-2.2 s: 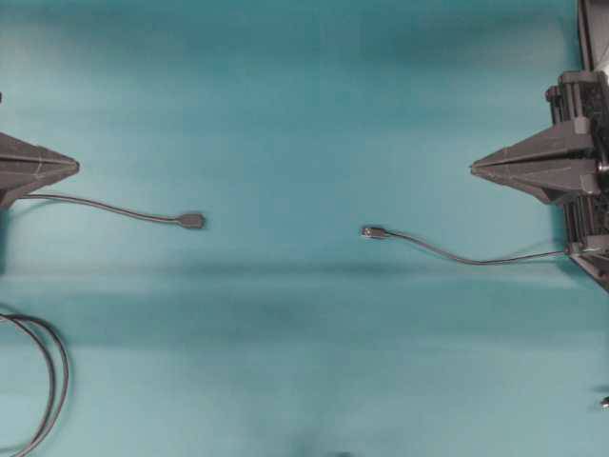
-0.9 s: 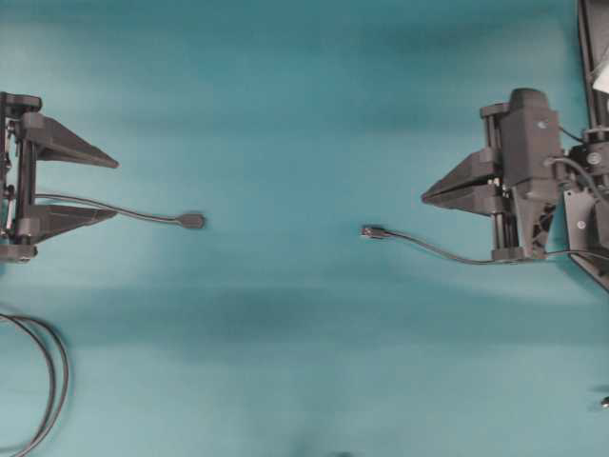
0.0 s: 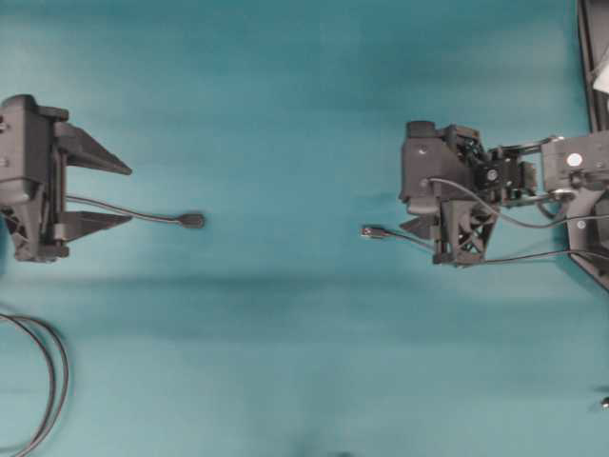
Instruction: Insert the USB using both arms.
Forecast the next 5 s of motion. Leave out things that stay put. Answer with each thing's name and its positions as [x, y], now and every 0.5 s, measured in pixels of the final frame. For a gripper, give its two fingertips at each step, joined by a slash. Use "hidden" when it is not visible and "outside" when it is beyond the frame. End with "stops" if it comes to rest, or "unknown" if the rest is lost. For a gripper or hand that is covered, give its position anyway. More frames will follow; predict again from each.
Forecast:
robot's left gripper: [145, 165]/[145, 225] [167, 174]/[164, 229] [174, 177]/[171, 228] [173, 176]/[172, 227] [174, 180]/[173, 230] [182, 184]/[180, 232] [198, 185]/[196, 232] [209, 187]/[208, 233] [214, 198]/[212, 238] [218, 209]/[216, 231] [217, 213]/[216, 228]
robot's right gripper: [417, 225]/[417, 187] [404, 236]/[402, 200] [395, 238]/[394, 203] [391, 236]/[392, 207] [394, 243]/[395, 222] [400, 244]/[401, 225] stops

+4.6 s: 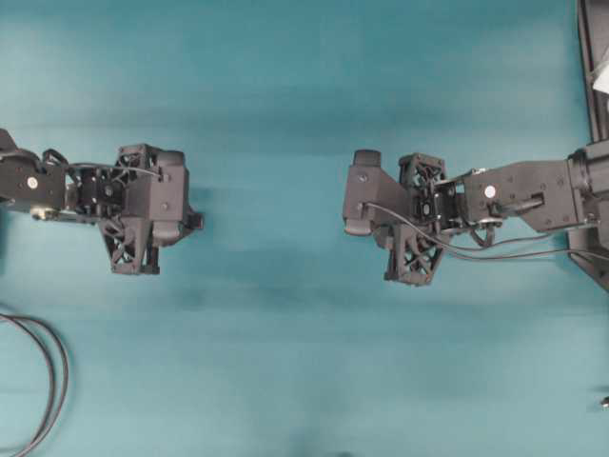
black female USB socket: [191, 221] [191, 221] [189, 225] [171, 191] [173, 183] [203, 180] [249, 159] [275, 154] [285, 162] [289, 162] [290, 162]
male USB plug with metal tip: hidden hidden hidden [412, 151] [411, 125] [401, 100] [379, 107] [357, 119] [341, 129] [329, 136] [322, 142]
robot's left gripper: [218, 212]/[216, 229] [217, 213]/[216, 228] [213, 217]/[212, 232] [179, 181]/[181, 197] [188, 170]/[189, 181] [202, 188]/[197, 187] [272, 156]/[268, 151] [287, 151]/[284, 145] [300, 163]/[297, 157] stops
robot's right gripper: [400, 245]/[401, 226] [399, 245]/[400, 226] [401, 243]/[402, 228] [427, 193]/[426, 174] [426, 130]/[427, 110] [427, 110]/[428, 92] [396, 120]/[394, 107] [384, 132]/[382, 121] [360, 147]/[357, 137] [354, 151]/[352, 140] [347, 158]/[344, 148]

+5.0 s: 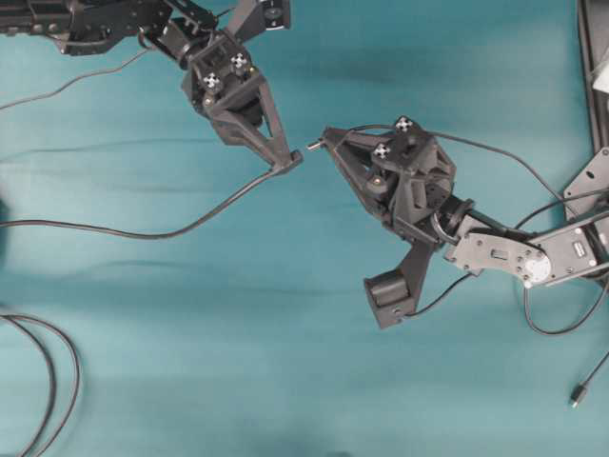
male USB plug with metal tip: [322, 142] [321, 145] [319, 148] [319, 150] [321, 150] [317, 150] [315, 155] stops
robot's left gripper: [304, 163]/[301, 157] [305, 163]/[303, 157] [307, 162]/[305, 157] [308, 163]/[306, 158] [312, 162]/[310, 157] [319, 161]/[317, 156] stops
robot's right gripper: [347, 158]/[344, 148] [347, 161]/[343, 151] [345, 162]/[341, 153] [343, 167]/[339, 158] [342, 167]/[339, 158] [331, 174]/[327, 165] [327, 186]/[323, 177] [327, 187]/[323, 178] [328, 181]/[326, 171] [326, 178]/[326, 167] [324, 197]/[322, 157]

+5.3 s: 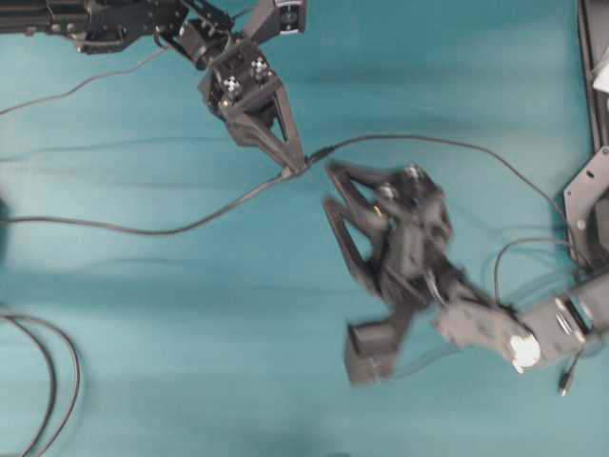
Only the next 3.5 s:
black female USB socket: [297, 169] [293, 185] [288, 207] [293, 214] [295, 219] stops
male USB plug with metal tip: [319, 155] [314, 176] [308, 202] [313, 212] [313, 218] stops
robot's left gripper: [318, 165]/[316, 160] [323, 158]/[324, 160] [321, 199]/[320, 210] [331, 205]/[329, 218] [332, 188]/[327, 234] [290, 138]/[289, 195] [148, 75]/[153, 144] unknown
robot's right gripper: [343, 218]/[345, 177] [398, 212]/[430, 152] [460, 162]/[515, 87] [512, 122]/[565, 56] [529, 109]/[580, 45] [542, 113]/[581, 45] [507, 102]/[547, 37] unknown

